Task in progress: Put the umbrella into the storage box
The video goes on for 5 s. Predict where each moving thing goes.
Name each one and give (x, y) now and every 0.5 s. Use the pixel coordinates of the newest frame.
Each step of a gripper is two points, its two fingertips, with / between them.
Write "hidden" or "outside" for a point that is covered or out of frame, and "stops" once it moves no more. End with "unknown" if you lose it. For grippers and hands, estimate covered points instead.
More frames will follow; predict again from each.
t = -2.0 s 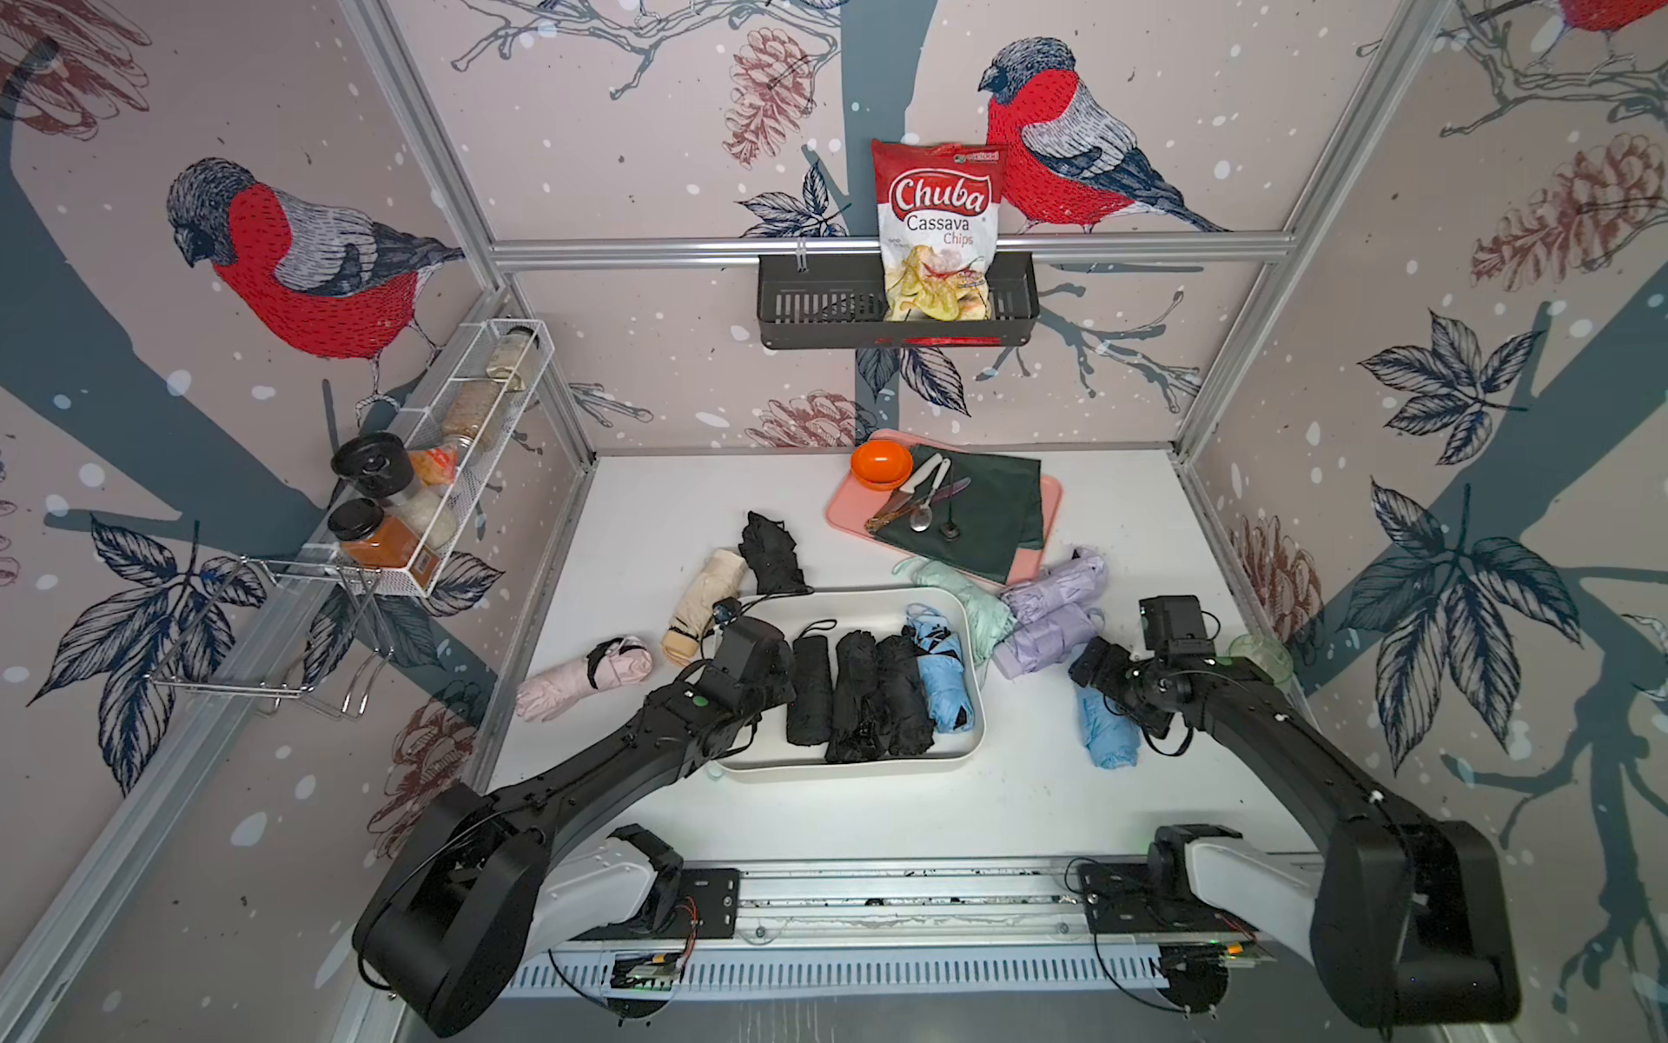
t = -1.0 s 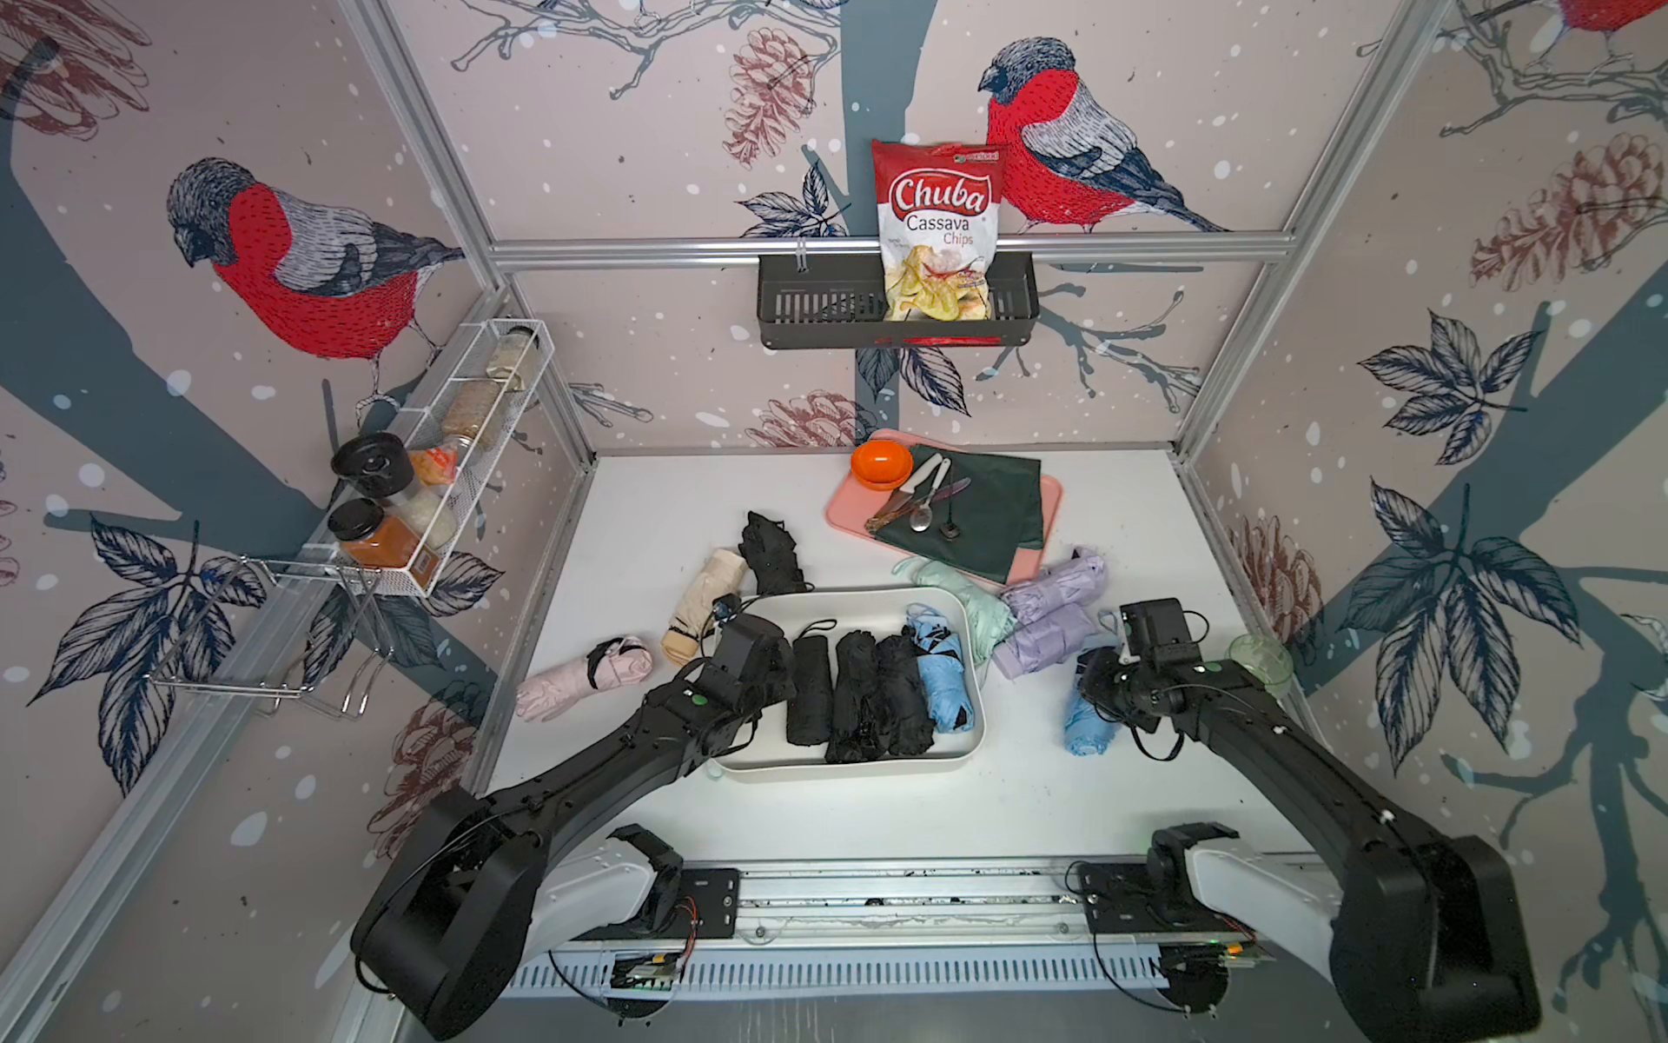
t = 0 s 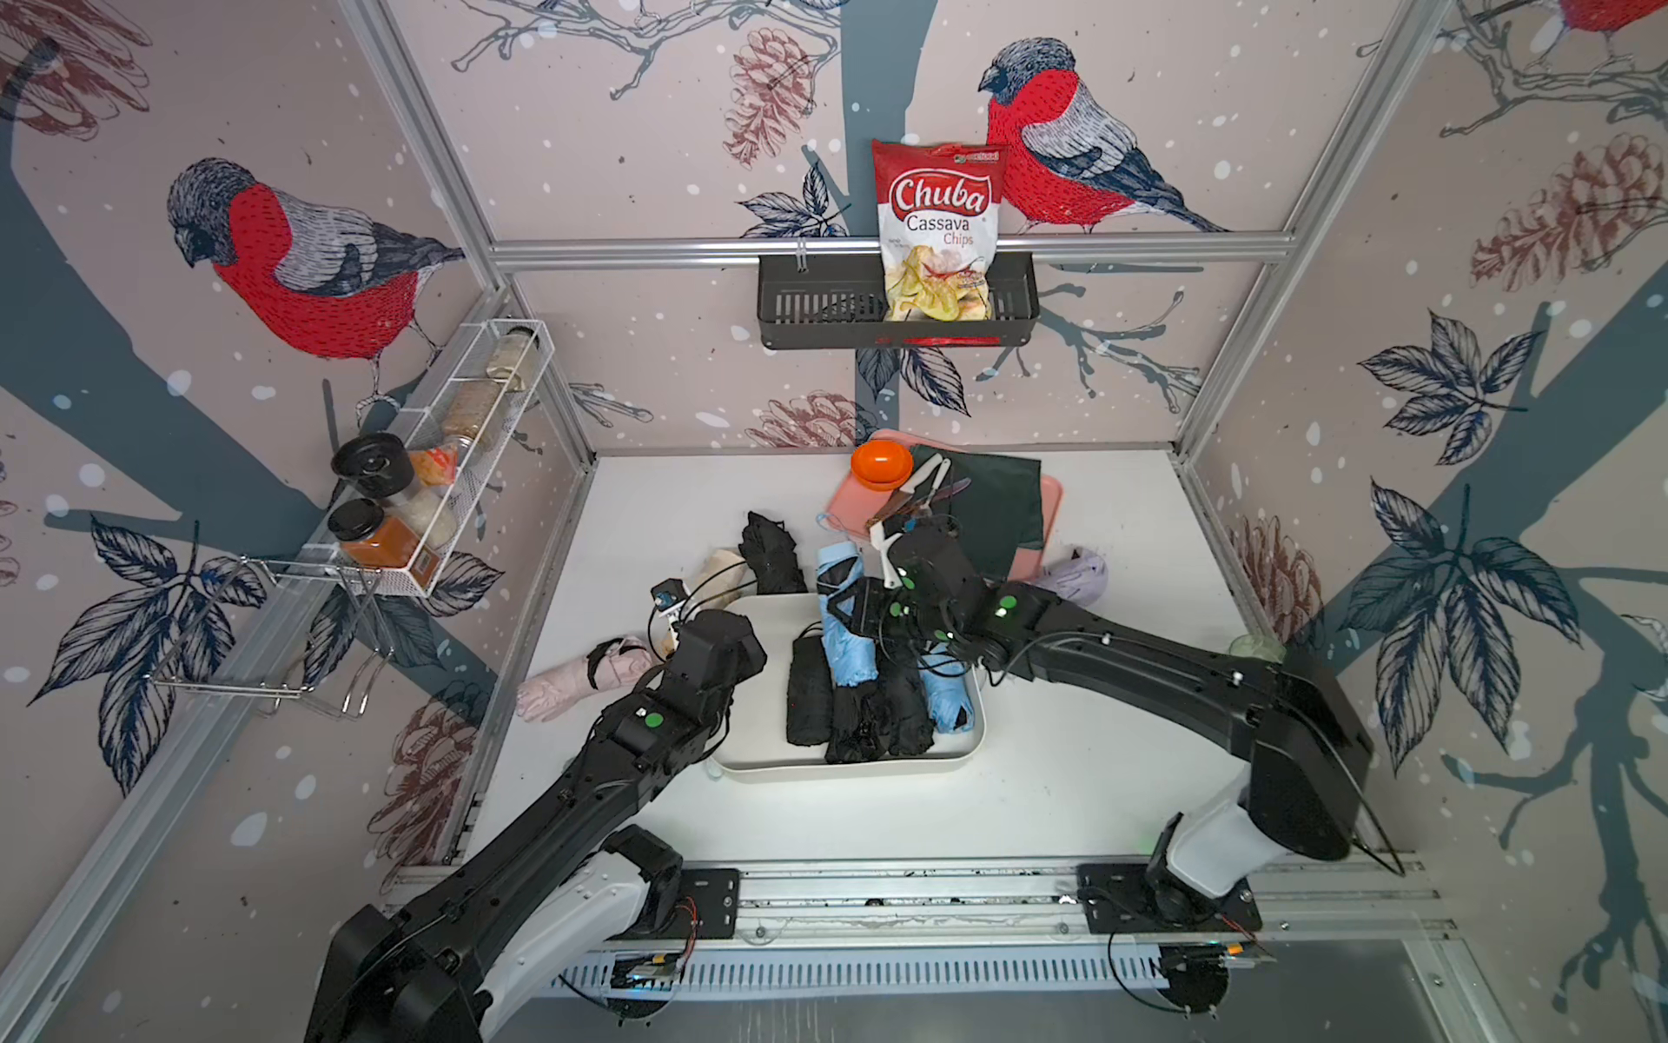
light blue folded umbrella: (844, 615) (782, 662) (758, 678) (757, 690) stops
robot's left gripper: (709, 640)/(746, 620) (686, 638)/(728, 614) (686, 637)/(728, 614) (694, 637)/(737, 615) (695, 636)/(737, 614) (701, 637)/(743, 616) (719, 636)/(753, 620) (759, 652)/(792, 641) (783, 649)/(816, 640) (786, 633)/(830, 623) (784, 635)/(829, 625)
robot's right gripper: (830, 604)/(846, 608) (766, 650)/(783, 654) (740, 665)/(757, 670) (737, 678)/(764, 687) (721, 674)/(757, 687) (746, 688)/(760, 693) (780, 655)/(800, 661) (910, 594)/(943, 603) (1040, 555)/(1096, 587) (1065, 544)/(1116, 579) (1053, 567)/(1103, 601)

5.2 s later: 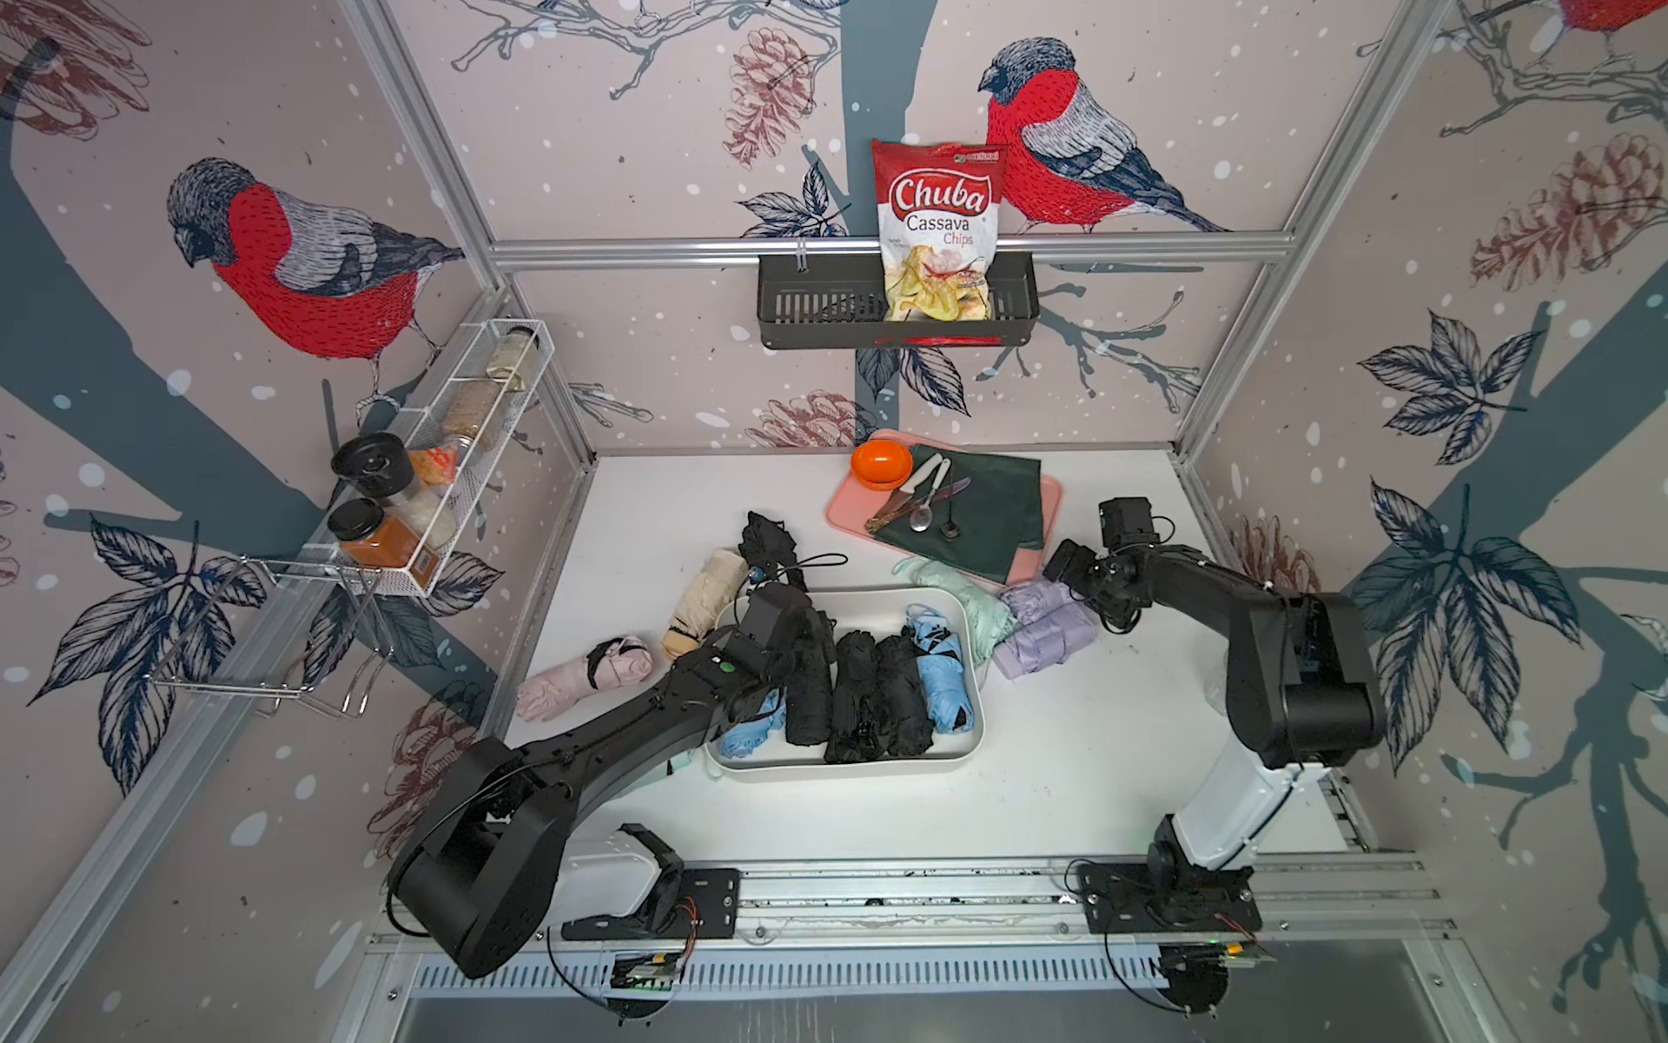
crumpled lilac folded umbrella: (1053, 592) (1050, 597) (1054, 590) (1056, 578) (1053, 564) (1042, 558) (1035, 558) (1031, 558) (1028, 558) (1013, 551) (989, 539)
robot's left gripper: (784, 635)/(830, 625) (786, 645)/(831, 636) (786, 663)/(831, 653) (787, 682)/(829, 671) (804, 685)/(837, 677) (815, 675)/(838, 669) (807, 677)/(839, 669) (813, 678)/(840, 672) (824, 678)/(843, 675) (835, 678)/(848, 675) (841, 675)/(853, 672)
robot's right gripper: (1048, 572)/(1097, 606) (1048, 578)/(1076, 599) (1062, 563)/(1078, 575) (1068, 551)/(1083, 561) (1066, 533)/(1080, 541) (1051, 528)/(1065, 536) (1040, 529)/(1054, 536) (1037, 528)/(1051, 536) (1033, 529)/(1048, 536) (1024, 531)/(1039, 539) (1002, 519)/(1017, 525)

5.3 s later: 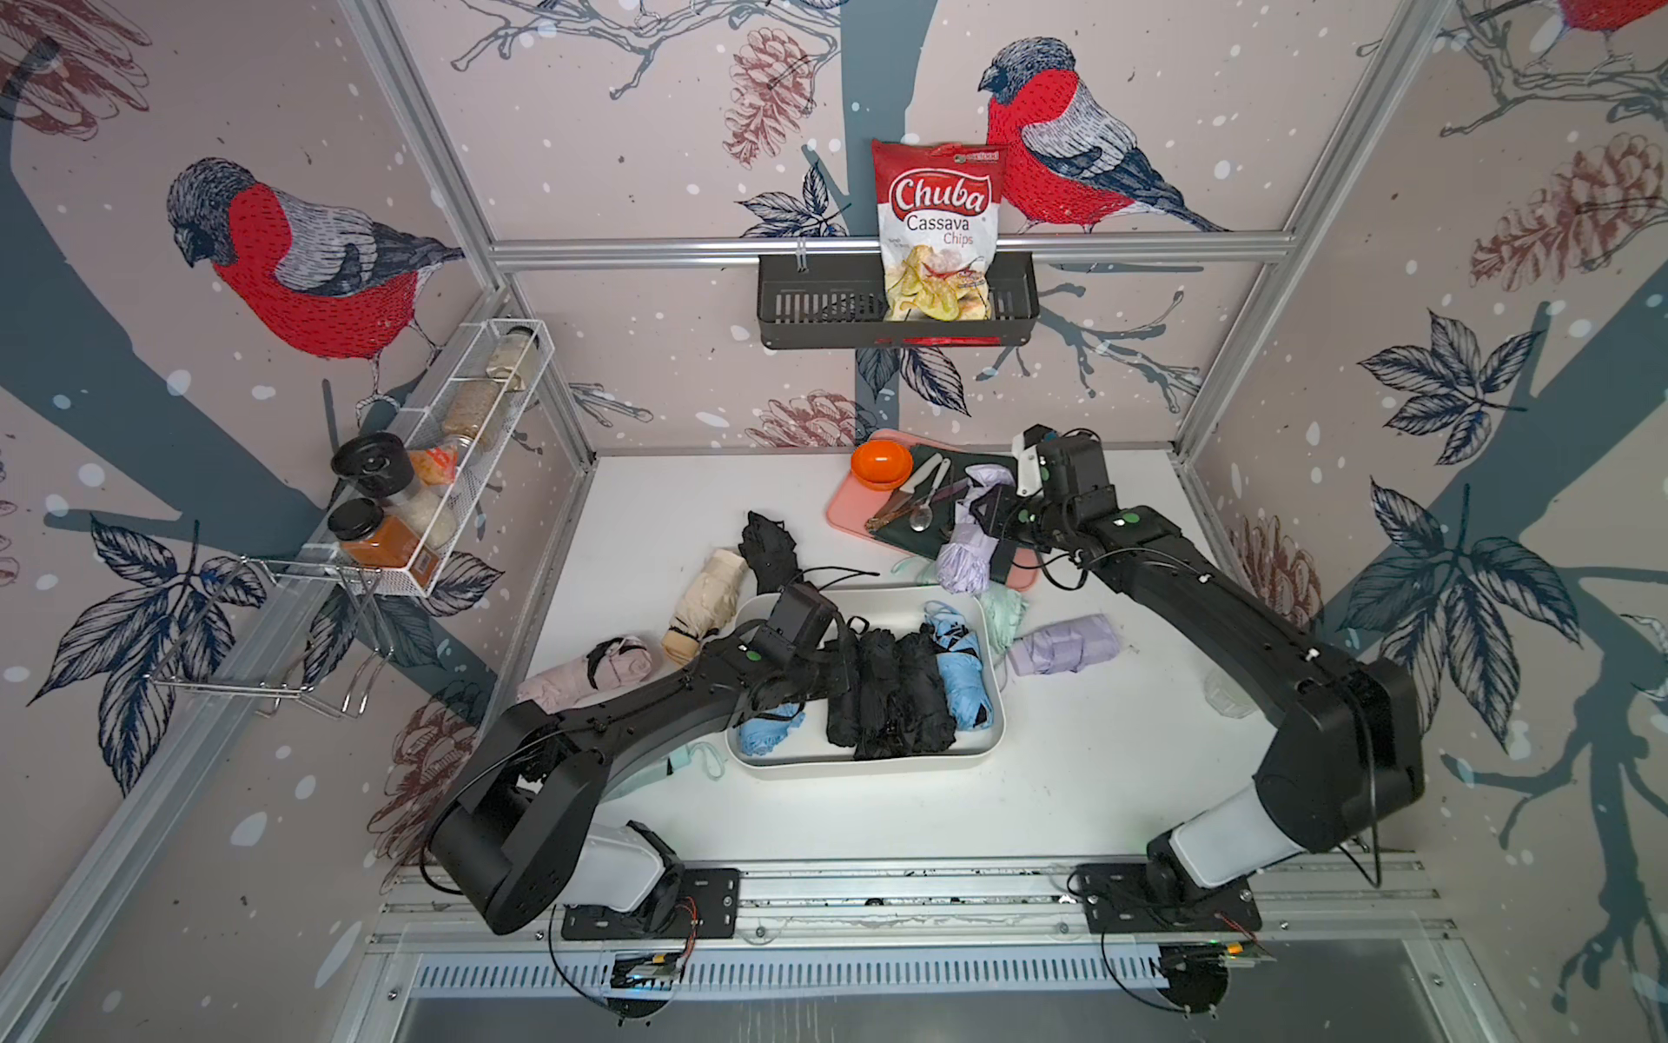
light blue folded umbrella: (774, 701) (774, 701) (774, 701) (774, 701) (774, 701) (775, 709) (776, 717) (777, 725) (777, 730) (784, 741) (789, 741)
crumpled lilac folded umbrella: (975, 532) (886, 556) (838, 575) (818, 600) (816, 605) (816, 627) (816, 648) (816, 670) (816, 677) (825, 689) (832, 701)
white storage box: (868, 675) (868, 675) (868, 675) (868, 675) (868, 675) (871, 681) (875, 688) (878, 694) (880, 697) stops
robot's left gripper: (841, 674)/(853, 672) (842, 675)/(852, 673) (843, 676)/(853, 674) (841, 676)/(853, 674) (831, 667)/(851, 663) (796, 650)/(814, 644) (773, 654)/(793, 647) (771, 652)/(786, 647) stops
robot's right gripper: (972, 506)/(986, 509) (881, 532)/(894, 533) (823, 553)/(836, 552) (805, 580)/(818, 578) (801, 586)/(814, 584) (800, 600)/(813, 598) (800, 629)/(817, 626) (813, 650)/(825, 647) (807, 657)/(819, 654) (814, 673)/(826, 669) (813, 690)/(824, 684)

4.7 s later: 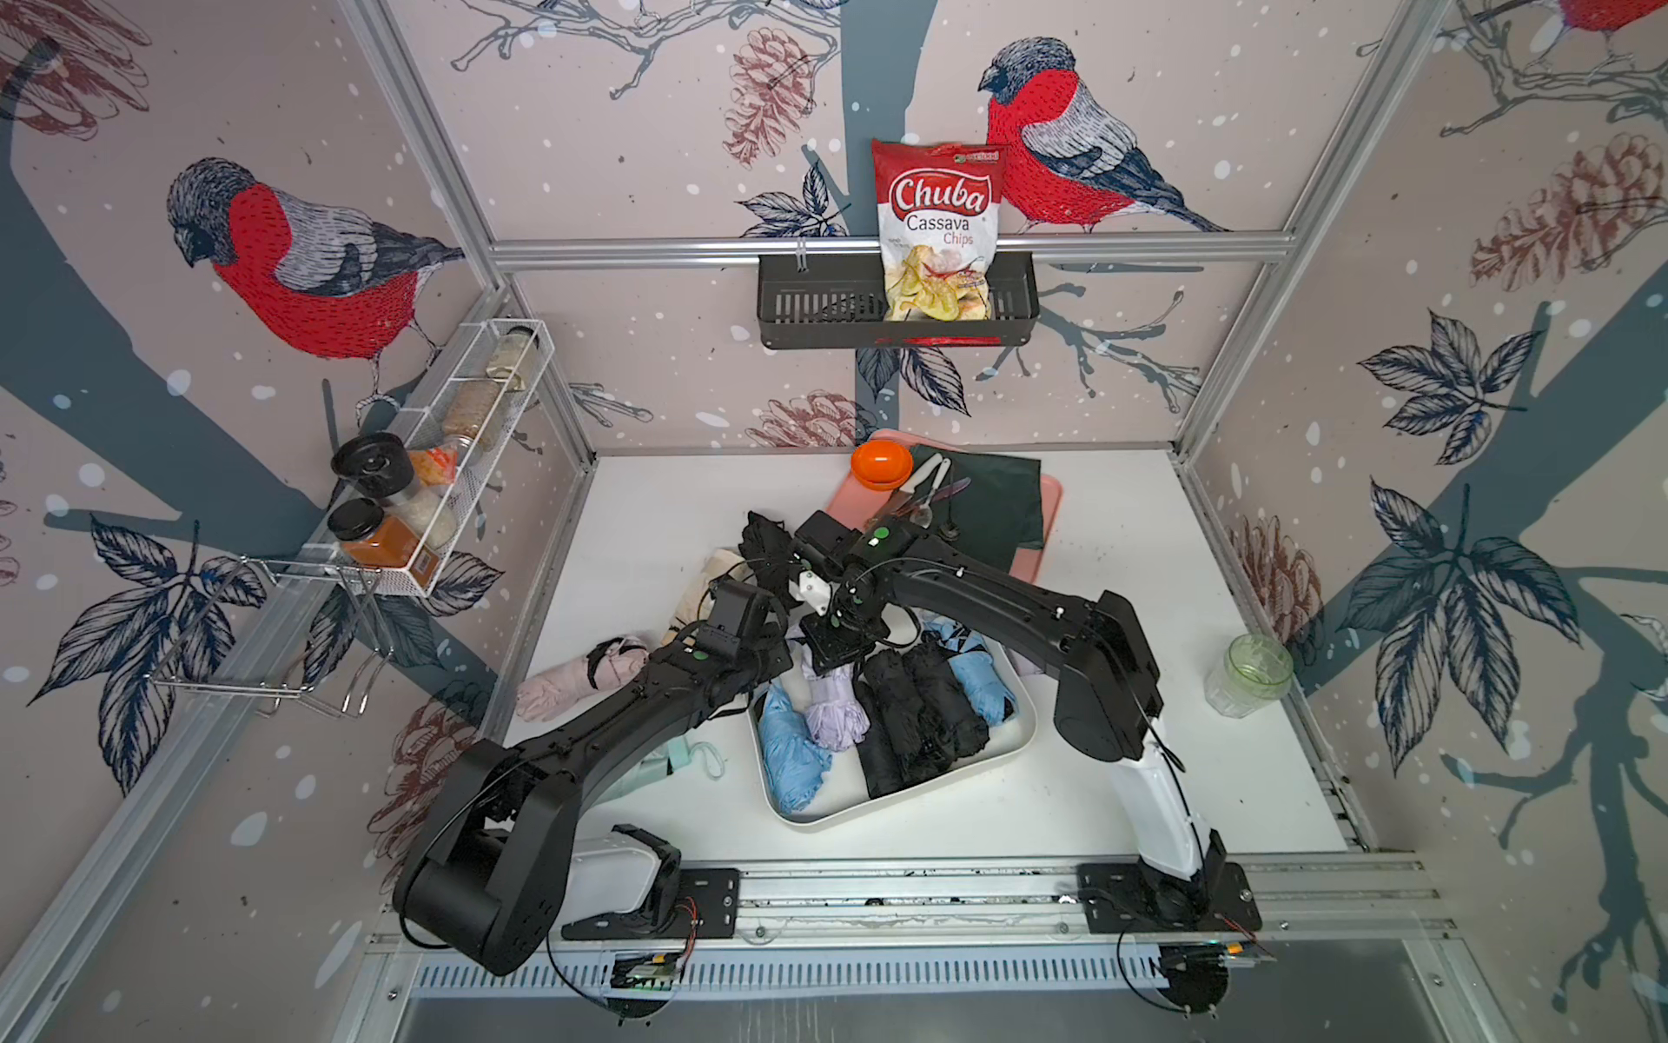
light blue folded umbrella: (790, 746) (789, 738) (787, 730) (787, 727) (787, 727) (787, 727) (787, 727) (779, 709) stops
robot's left gripper: (770, 652)/(775, 650) (774, 646)/(776, 645) (763, 622)/(772, 617) (745, 613)/(756, 607) (736, 633)/(750, 625) (730, 644)/(754, 629) (746, 666)/(763, 655) (749, 645)/(761, 637) (702, 602)/(741, 579) (684, 564)/(729, 557) (687, 581)/(744, 581)
robot's right gripper: (816, 671)/(828, 666) (817, 711)/(829, 705) (814, 706)/(851, 691) (832, 695)/(854, 687) (827, 701)/(847, 693) (849, 657)/(875, 647) (832, 714)/(845, 706) (828, 692)/(839, 688) (829, 641)/(857, 629) (911, 581)/(962, 576) (943, 568)/(1002, 569)

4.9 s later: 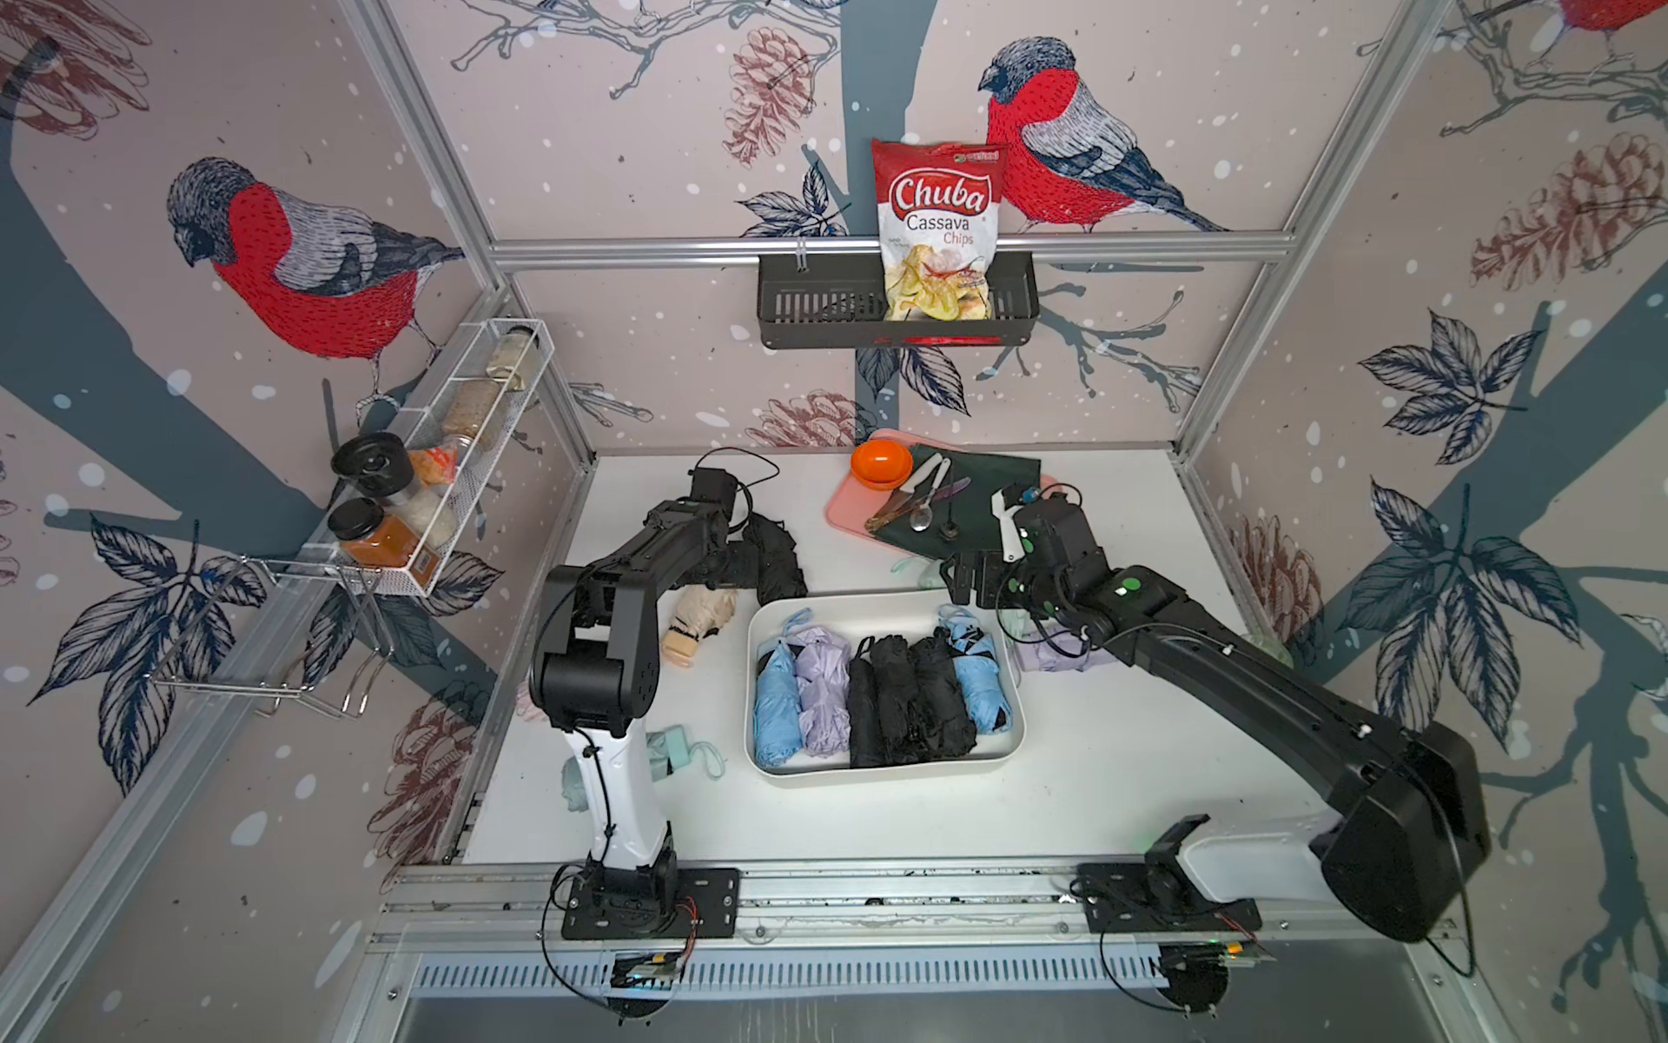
beige folded umbrella: (701, 608) (706, 608) (739, 601) (771, 645) (791, 688) stops
robot's left gripper: (686, 579)/(744, 579) (701, 585)/(726, 584) (721, 557)/(747, 554) (786, 618)/(813, 615) (781, 651)/(807, 646) (767, 664)/(794, 661) (756, 676)/(818, 669) (750, 645)/(817, 632) (723, 610)/(786, 587) (721, 593)/(783, 571) (721, 590)/(782, 567)
robot's right gripper: (942, 569)/(1002, 570) (954, 564)/(1015, 567) (1015, 556)/(1082, 569) (1049, 555)/(1118, 573) (1046, 559)/(1113, 578) (1043, 559)/(1110, 578) (1055, 565)/(1119, 588) (1082, 602)/(1143, 637) (1058, 624)/(1110, 666) (1051, 623)/(1102, 663) (1070, 617)/(1111, 642)

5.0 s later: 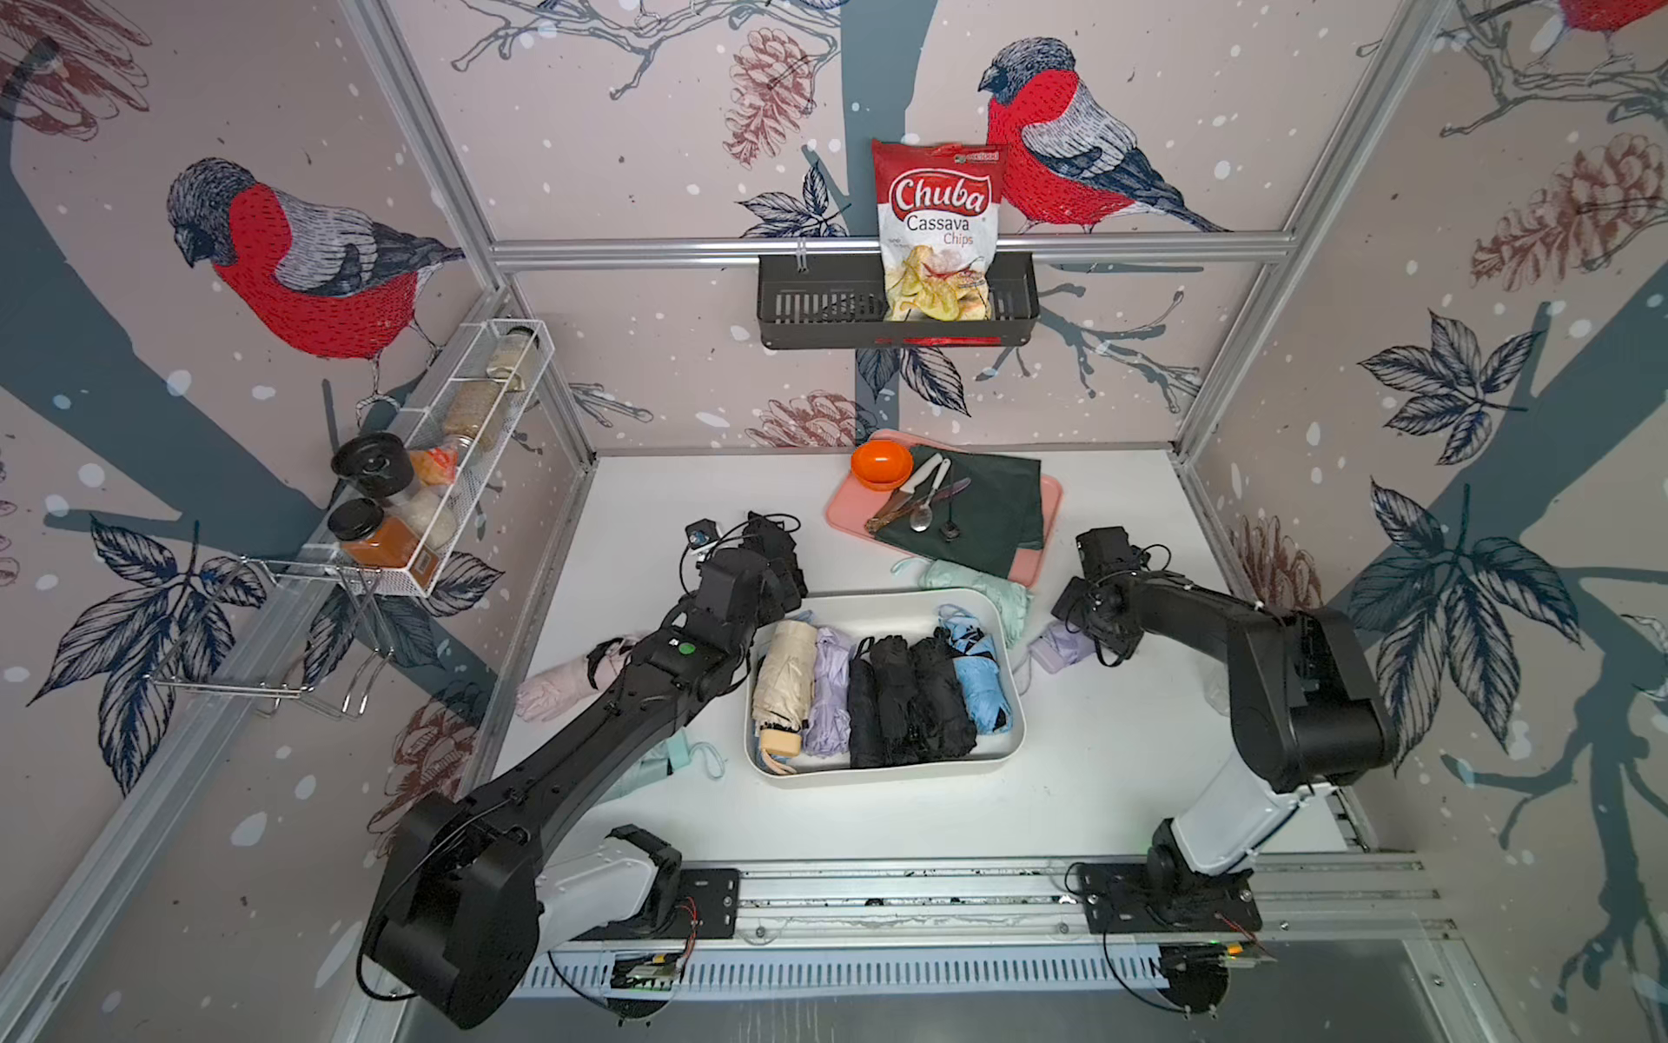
lilac folded umbrella: (1071, 636) (1078, 634) (1058, 608) (907, 631) (852, 661) (833, 686) stops
robot's left gripper: (721, 590)/(782, 567) (709, 606)/(768, 578) (701, 614)/(759, 583) (695, 632)/(751, 597) (683, 641)/(738, 604) (683, 645)/(737, 607) (683, 645)/(737, 607) (683, 639)/(738, 602) (682, 633)/(738, 598) (684, 624)/(743, 592) (686, 615)/(745, 584)
robot's right gripper: (1068, 616)/(1111, 643) (1078, 619)/(1104, 633) (1056, 571)/(1086, 584) (895, 595)/(925, 600) (824, 631)/(854, 633) (824, 652)/(854, 654) (814, 670)/(845, 670) (805, 667)/(862, 666) (860, 594)/(927, 602) (999, 554)/(1060, 565) (1001, 549)/(1043, 543)

